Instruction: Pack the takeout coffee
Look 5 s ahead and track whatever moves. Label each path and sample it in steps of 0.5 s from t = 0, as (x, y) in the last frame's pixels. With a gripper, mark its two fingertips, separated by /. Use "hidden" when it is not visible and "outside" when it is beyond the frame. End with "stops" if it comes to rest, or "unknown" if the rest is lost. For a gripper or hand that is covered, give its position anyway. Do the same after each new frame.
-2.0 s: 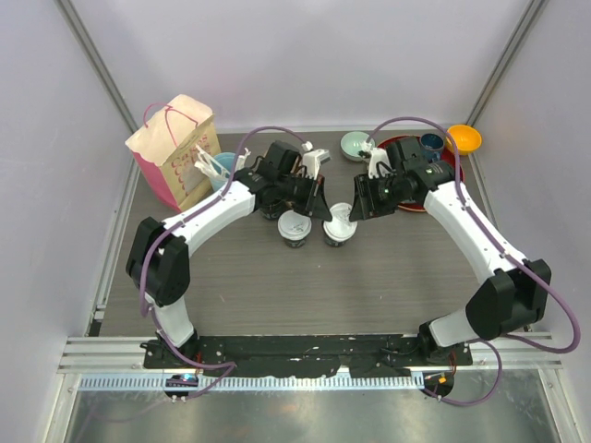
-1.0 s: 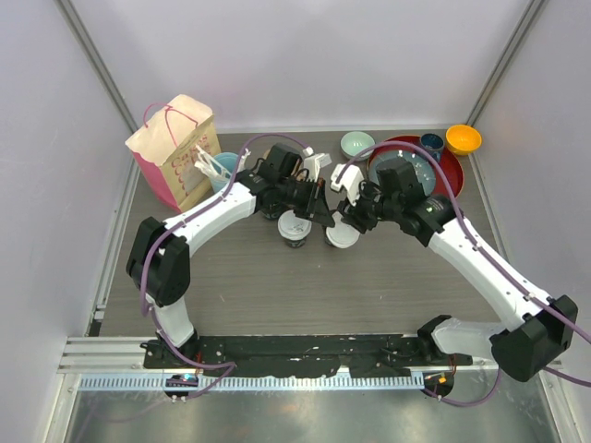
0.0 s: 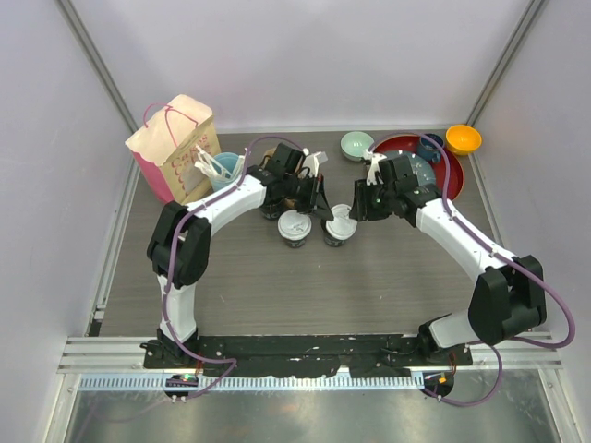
white cup lid: (342, 221) (342, 220) (342, 220) (342, 220) (341, 218) (340, 216) (338, 217) (337, 216) (336, 214) stops
robot's left gripper: (332, 218)/(333, 218) (333, 216)/(333, 216) (332, 215)/(333, 215) (325, 214)/(335, 213) (319, 207)/(332, 208) (316, 196)/(330, 203) (320, 200)/(330, 205) (323, 204)/(332, 209) (325, 205)/(328, 207) (327, 208)/(328, 209) (325, 200)/(332, 204)
robot's right gripper: (351, 216)/(361, 214) (352, 219)/(358, 218) (354, 220)/(354, 220) (356, 220)/(356, 220) (352, 212)/(352, 212) (354, 213)/(354, 213) (352, 217)/(352, 217) (350, 214)/(350, 214) stops

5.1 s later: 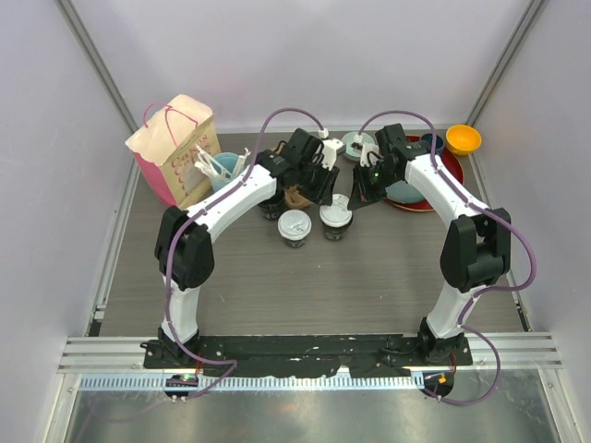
white cup lid: (335, 210) (336, 212) (336, 214) (336, 216) (334, 216) (333, 216) (334, 215) (334, 216) (334, 216) (335, 214) (353, 235)
dark translucent coffee cup: (336, 223) (335, 223) (334, 223) (334, 223) (333, 223) (332, 223) (332, 223) (332, 222) (334, 220) (335, 209) (337, 204)
robot's left gripper: (325, 199)/(332, 203) (325, 199)/(331, 203) (324, 202)/(331, 206) (319, 203)/(331, 210) (316, 209)/(329, 216) (316, 214)/(331, 218) (318, 215)/(333, 219) (319, 218)/(331, 220) (322, 218)/(330, 219) (319, 215)/(328, 216) (315, 218)/(325, 219)

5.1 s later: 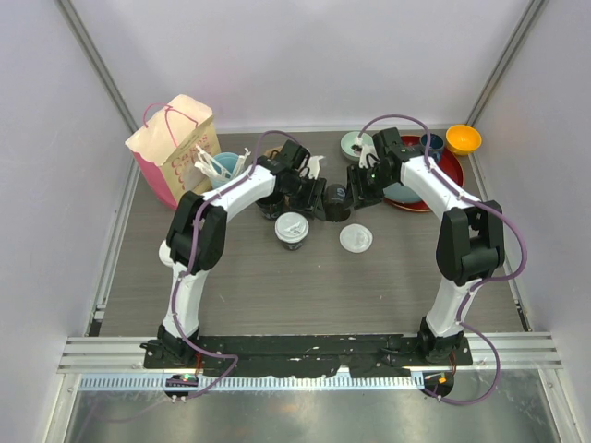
dark translucent coffee cup: (337, 203) (339, 205) (346, 206) (353, 205) (352, 202) (346, 204) (346, 212) (347, 220) (344, 232) (335, 252) (331, 257)
robot's left gripper: (315, 217)/(325, 219) (316, 208)/(328, 219) (322, 200)/(333, 215) (337, 199)/(349, 214) (344, 201)/(345, 201) (334, 209)/(334, 209) (329, 229)/(330, 230) (331, 229)/(332, 230) (307, 213)/(325, 222) (269, 195)/(288, 204) (265, 196)/(284, 205)
robot's right gripper: (343, 208)/(353, 208) (349, 213)/(361, 212) (366, 210)/(380, 212) (369, 204)/(381, 208) (370, 204)/(380, 208) (372, 202)/(385, 203) (347, 208)/(362, 204) (354, 211)/(354, 211) (358, 228)/(358, 228) (346, 246)/(346, 246) (338, 247)/(352, 243)

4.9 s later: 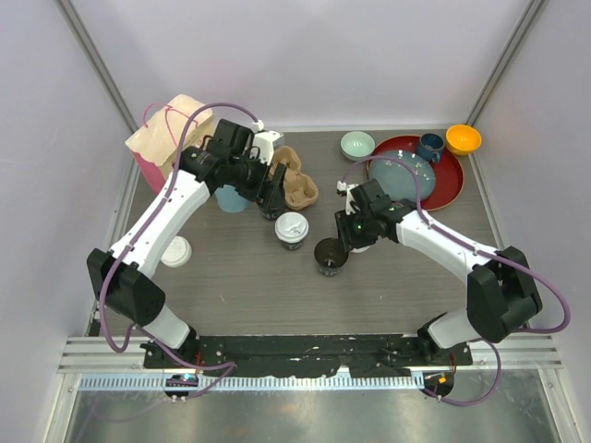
white cup lid: (356, 238) (356, 238) (356, 237) (358, 225) (350, 210) (339, 203) (333, 209) (308, 225) (292, 252) (303, 256) (300, 251)
robot's left gripper: (265, 195)/(284, 205) (266, 197)/(285, 206) (268, 201)/(286, 210) (270, 203)/(286, 211) (295, 199)/(311, 211) (309, 189)/(326, 206) (322, 203)/(323, 203) (296, 211)/(296, 212) (289, 250)/(289, 250) (297, 259)/(297, 259) (293, 255)/(293, 255)
robot's right gripper: (339, 249)/(350, 246) (365, 211)/(380, 211) (365, 236)/(375, 237) (369, 234)/(369, 234) (369, 187)/(369, 187) (355, 196)/(355, 196) (351, 201)/(351, 201) (344, 209)/(364, 191) (350, 213)/(368, 199) (330, 228)/(341, 219) (320, 236)/(330, 227)

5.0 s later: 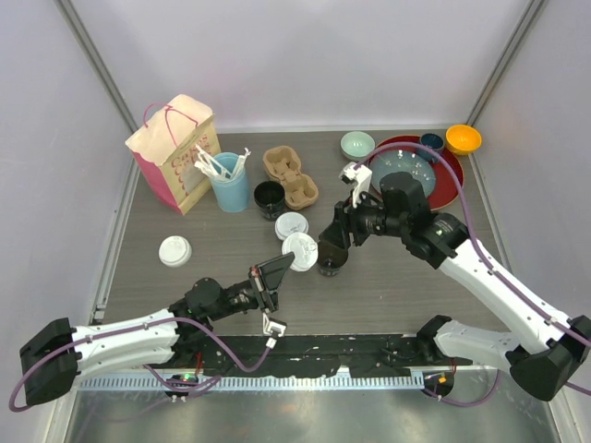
white cup lid: (300, 251) (298, 246) (297, 245) (296, 244) (303, 245) (341, 228) (342, 245) (333, 250) stops
robot's left gripper: (293, 255)/(293, 255) (293, 249)/(293, 249) (293, 247)/(293, 247) (292, 247)/(292, 247) (288, 242)/(281, 244) (272, 196)/(265, 220) (255, 210)/(271, 231) (286, 241)/(298, 243) (301, 245)/(314, 244) (305, 249)/(321, 247) (309, 252)/(324, 249)
robot's right gripper: (321, 236)/(330, 227) (314, 238)/(325, 235) (307, 247)/(315, 248) (307, 246)/(307, 246) (317, 244)/(317, 244) (356, 225)/(356, 225) (354, 238)/(354, 238) (345, 242)/(345, 242) stops

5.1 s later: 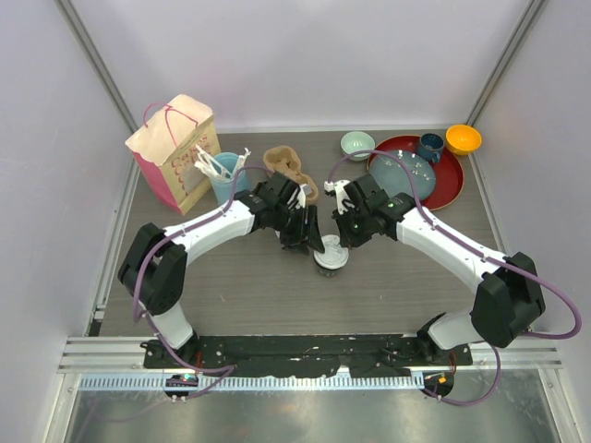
robot's right gripper: (343, 245)/(343, 245) (341, 242)/(341, 242) (341, 243)/(341, 243) (342, 244)/(342, 244) (340, 244)/(340, 244) (341, 244)/(341, 244) (344, 243)/(344, 243) (345, 243)/(345, 243) (346, 243)/(346, 243) (347, 243)/(350, 241) (342, 244)/(358, 236)

